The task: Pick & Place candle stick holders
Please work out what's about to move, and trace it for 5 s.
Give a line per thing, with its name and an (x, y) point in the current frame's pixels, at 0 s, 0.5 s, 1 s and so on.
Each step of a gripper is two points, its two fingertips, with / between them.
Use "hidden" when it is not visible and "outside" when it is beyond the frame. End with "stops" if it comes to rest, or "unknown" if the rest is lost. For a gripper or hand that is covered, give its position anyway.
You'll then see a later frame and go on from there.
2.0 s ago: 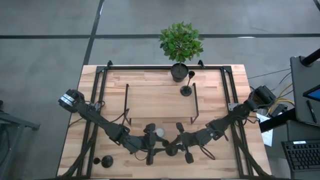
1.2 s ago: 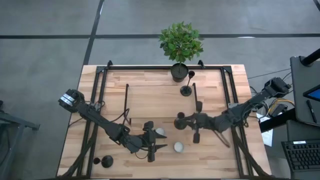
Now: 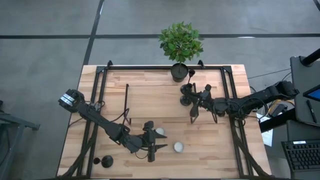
robot's left gripper: (167, 137)/(168, 144) (167, 137)/(167, 144) (167, 137)/(167, 144) (167, 137)/(167, 144) (167, 137)/(167, 144) (166, 137)/(167, 144) (166, 137)/(167, 144) (165, 139)/(166, 145) (154, 156)/(153, 163) (128, 153)/(128, 160) (102, 153)/(105, 159)
robot's right gripper: (186, 93)/(186, 93) (186, 94)/(186, 93) (190, 93)/(190, 93) (189, 93)/(189, 93) (188, 93)/(188, 93) (188, 93)/(188, 93) (187, 96)/(190, 92) (189, 106)/(192, 100) (193, 124)/(194, 117) (193, 129)/(193, 122) (193, 129)/(194, 122)

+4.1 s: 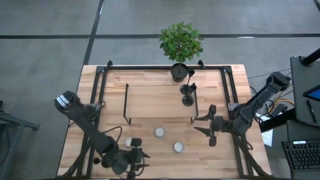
robot's left gripper: (150, 157)/(149, 165) (121, 152)/(122, 159) (100, 155)/(102, 161) (89, 159)/(93, 165) (93, 159)/(96, 165) (92, 157)/(95, 162) (92, 155)/(94, 161) (90, 158)/(92, 164) (97, 159)/(99, 165) (103, 158)/(105, 164) (101, 159)/(103, 163)

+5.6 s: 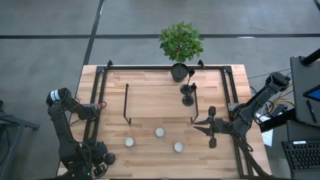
black candlestick holder: (106, 159) (112, 155) (124, 152) (139, 149) (146, 149) (151, 148) (151, 147) (151, 147) (155, 144) (160, 139) (165, 135)
robot's left gripper: (104, 156)/(105, 159) (107, 154)/(108, 157) (121, 150)/(122, 152) (136, 145)/(136, 148) (141, 144)/(141, 147) (145, 143)/(145, 146) (145, 143)/(145, 146) (146, 143)/(146, 146) (146, 143)/(146, 148) (143, 140)/(143, 149) (144, 137)/(144, 146)
robot's right gripper: (193, 126)/(193, 124) (193, 127)/(193, 124) (190, 133)/(190, 130) (174, 142)/(173, 136) (157, 146)/(156, 137) (149, 149)/(148, 141) (147, 150)/(146, 142) (147, 147)/(146, 145) (147, 146)/(147, 146) (149, 146)/(149, 146) (162, 135)/(162, 135)

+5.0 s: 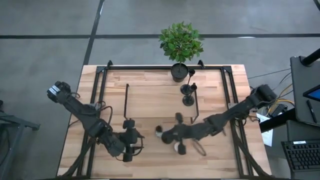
black candlestick holder: (165, 135) (178, 118) (186, 110) (188, 107) stops
robot's left gripper: (144, 137)/(144, 146) (150, 139)/(150, 148) (149, 139)/(149, 147) (149, 139)/(149, 147) (149, 139)/(149, 147) (149, 138)/(149, 147) (149, 138)/(149, 147) (149, 138)/(149, 147) (145, 142)/(145, 150) (129, 149)/(130, 156) (130, 147)/(130, 155)
robot's right gripper: (162, 135)/(162, 135) (178, 114)/(178, 113) (184, 106)/(184, 106) (186, 105)/(186, 105) (186, 106)/(186, 106) (186, 107)/(187, 105) (186, 111)/(189, 106) (190, 122)/(192, 117) (196, 139)/(196, 134) (196, 140)/(196, 137) (196, 140)/(196, 137)

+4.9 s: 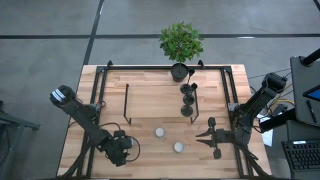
white tealight candle: (130, 142) (130, 142) (130, 142) (130, 142) (130, 142) (130, 142) hidden hidden hidden (141, 91) (140, 91)
robot's left gripper: (129, 148)/(129, 155) (130, 145)/(130, 151) (129, 144)/(130, 150) (129, 144)/(130, 150) (129, 146)/(130, 151) (130, 148)/(130, 148) (132, 151)/(132, 151) (140, 151)/(140, 151) (147, 121)/(147, 121) (145, 98)/(145, 98) (140, 94)/(140, 94)

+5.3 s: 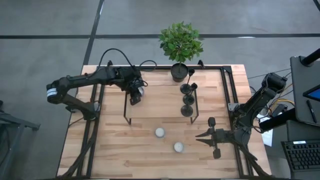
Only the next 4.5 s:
robot's left gripper: (140, 94)/(141, 95) (141, 90)/(142, 93) (150, 112)/(149, 115) (153, 140)/(151, 144) (154, 146)/(152, 150) (152, 153)/(149, 157) (157, 143)/(156, 147) (158, 137)/(157, 140) (159, 135)/(158, 138) (157, 136)/(157, 137)

